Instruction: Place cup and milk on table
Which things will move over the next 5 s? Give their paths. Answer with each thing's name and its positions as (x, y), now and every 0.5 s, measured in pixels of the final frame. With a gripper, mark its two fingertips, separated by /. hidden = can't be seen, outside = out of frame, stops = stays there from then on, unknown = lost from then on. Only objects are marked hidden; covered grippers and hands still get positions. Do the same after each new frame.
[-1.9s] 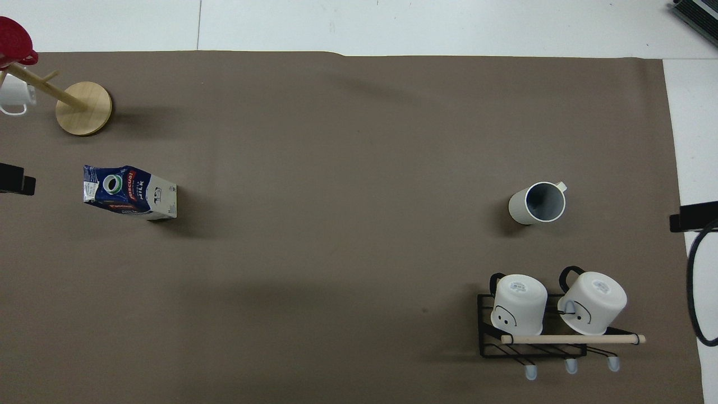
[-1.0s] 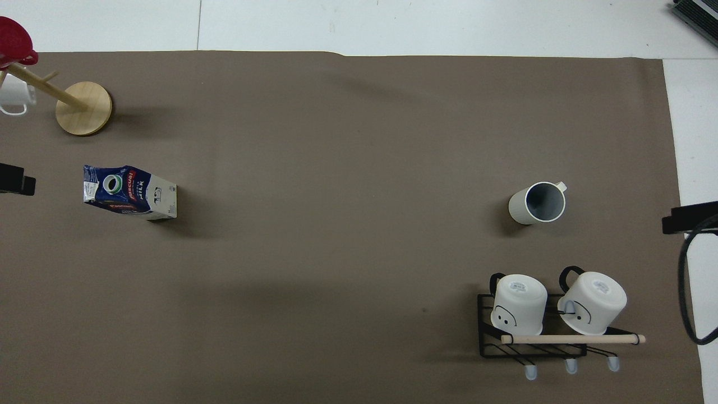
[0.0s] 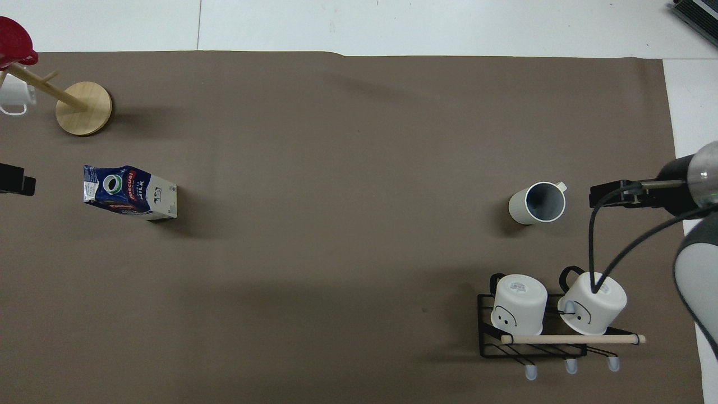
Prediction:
white mug with grey interior: (537, 203) (537, 203) (537, 203) (537, 203) (537, 203) (537, 202) (530, 191) (487, 192) hidden hidden hidden
right gripper: (590, 193)/(590, 206) (551, 196)/(552, 207) (524, 193)/(526, 204) (514, 193)/(515, 204) (514, 196)/(515, 207) (516, 195)/(517, 203) (509, 179)/(511, 187) (464, 179)/(465, 187) (401, 196)/(402, 204) (370, 209)/(372, 217) (362, 214)/(363, 222)

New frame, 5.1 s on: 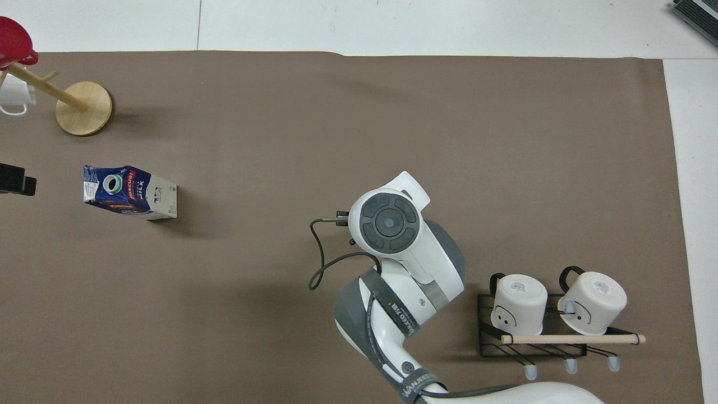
blue and white milk carton: (130, 193) (130, 193) (130, 193) (130, 193) (130, 193) (130, 193) (130, 193) (131, 193) (133, 191) (169, 190) (248, 199)
left gripper: (35, 180)/(34, 194) (36, 178)/(35, 193) (42, 173)/(40, 187) (58, 167)/(56, 180) (99, 164)/(98, 175) (121, 167)/(119, 177) (134, 171)/(132, 181) (141, 177)/(139, 186) (143, 176)/(140, 185) (181, 176)/(179, 185) (268, 185)/(266, 194)
right gripper: (361, 215)/(362, 223) (360, 217)/(361, 225) (358, 206)/(358, 218) (366, 188)/(366, 201) (438, 167)/(437, 180) (533, 170)/(533, 185) (621, 183)/(621, 197) (658, 189)/(658, 202) stops

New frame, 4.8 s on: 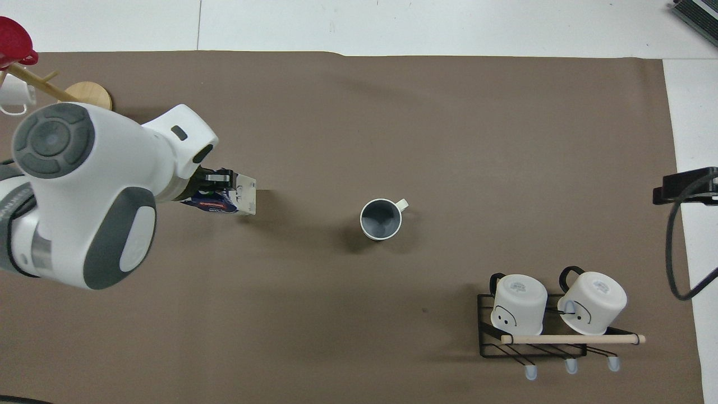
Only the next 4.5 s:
blue and white milk carton: (219, 192) (290, 209) (326, 214) (333, 219) (337, 221) (341, 222) stops
left gripper: (234, 178)/(232, 187) (315, 194)/(312, 203) (356, 200)/(354, 209) (363, 205)/(361, 214) (358, 196)/(357, 207) (339, 188)/(338, 201) (253, 183)/(253, 199) (125, 178)/(124, 192) (61, 181)/(59, 195) (50, 181)/(48, 196)

